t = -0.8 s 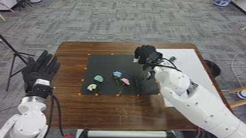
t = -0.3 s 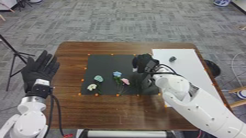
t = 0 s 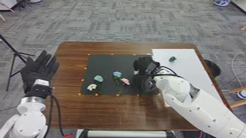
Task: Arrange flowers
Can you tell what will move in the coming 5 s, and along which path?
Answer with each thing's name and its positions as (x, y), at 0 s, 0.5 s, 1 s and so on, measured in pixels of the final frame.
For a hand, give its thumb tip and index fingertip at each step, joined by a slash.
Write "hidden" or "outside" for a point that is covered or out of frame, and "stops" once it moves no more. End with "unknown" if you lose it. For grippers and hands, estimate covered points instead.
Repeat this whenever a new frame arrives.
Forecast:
left robot hand: (30, 58)/(45, 51) (28, 58)/(43, 51) (27, 58)/(41, 51) (25, 58)/(37, 50) (25, 58)/(39, 50) (25, 58)/(39, 51) (25, 58)/(39, 50) (25, 58)/(40, 50) (27, 58)/(42, 50) stops
right robot hand: (140, 74)/(136, 69) (141, 76)/(136, 71) (141, 77)/(136, 72) (141, 77)/(136, 71) (141, 77)/(136, 72) (142, 73)/(137, 67) (155, 64)/(152, 55) (170, 60)/(169, 51) (171, 63)/(170, 55) (173, 65)/(171, 59) (174, 66)/(173, 60)

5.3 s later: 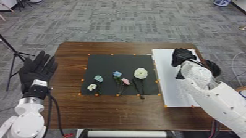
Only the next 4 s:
small dark blue flower: hidden hidden (158, 77) (151, 81) (149, 83) stops
right robot hand: (175, 66)/(173, 59) (166, 72)/(164, 66) (158, 78)/(155, 72) (151, 81)/(150, 75) (150, 82)/(149, 75) (147, 80)/(147, 74) (155, 76)/(149, 68) (169, 58)/(165, 45) (179, 47)/(176, 30)

